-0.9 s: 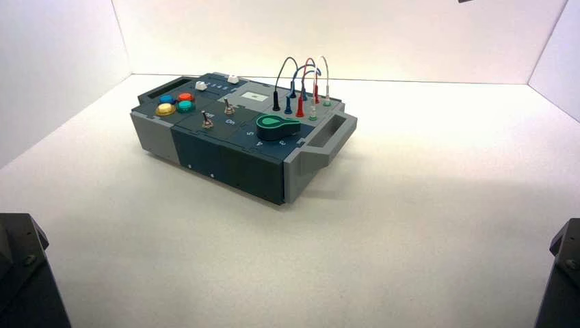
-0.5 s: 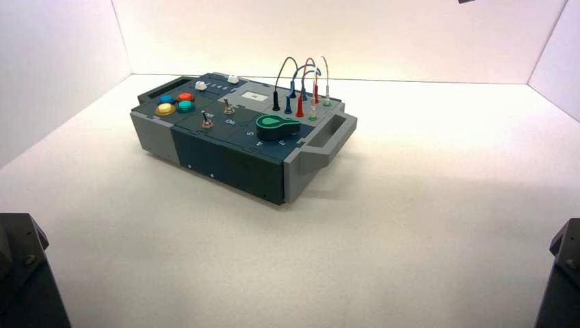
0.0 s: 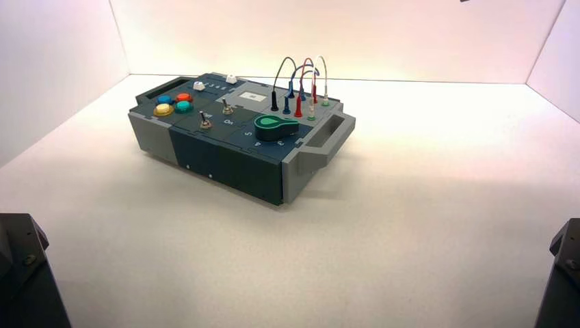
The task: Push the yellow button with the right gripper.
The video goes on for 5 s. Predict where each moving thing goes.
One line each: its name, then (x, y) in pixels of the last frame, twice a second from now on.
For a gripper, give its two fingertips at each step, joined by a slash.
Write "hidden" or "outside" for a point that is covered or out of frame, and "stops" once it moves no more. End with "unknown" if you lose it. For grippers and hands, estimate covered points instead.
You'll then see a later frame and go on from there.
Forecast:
grey and blue control box: (244, 135) (244, 135) (244, 135) (244, 135) (244, 135) (262, 140) (280, 144) (310, 155) (316, 158) stops
left gripper: outside (138, 43)/(141, 43) (146, 57)/(150, 57) (154, 71)/(158, 71) (162, 85)/(166, 85) (175, 90)/(179, 90) (188, 94)/(192, 94) (211, 98)/(215, 97) (228, 90)/(233, 89) outside outside

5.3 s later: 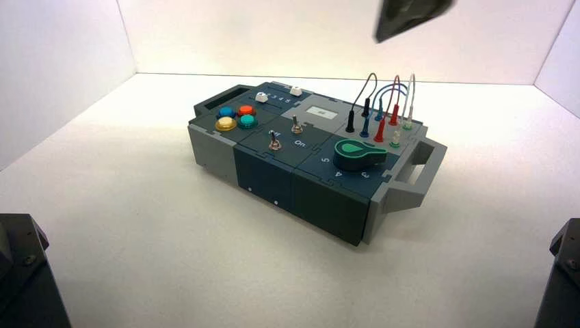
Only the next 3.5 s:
right gripper: (375, 41)/(379, 42) (285, 74)/(289, 74) (241, 101)/(245, 101) (220, 113)/(223, 113) (218, 124)/(221, 124) (220, 131)/(223, 131) (221, 122)/(224, 122) (222, 113)/(225, 113)

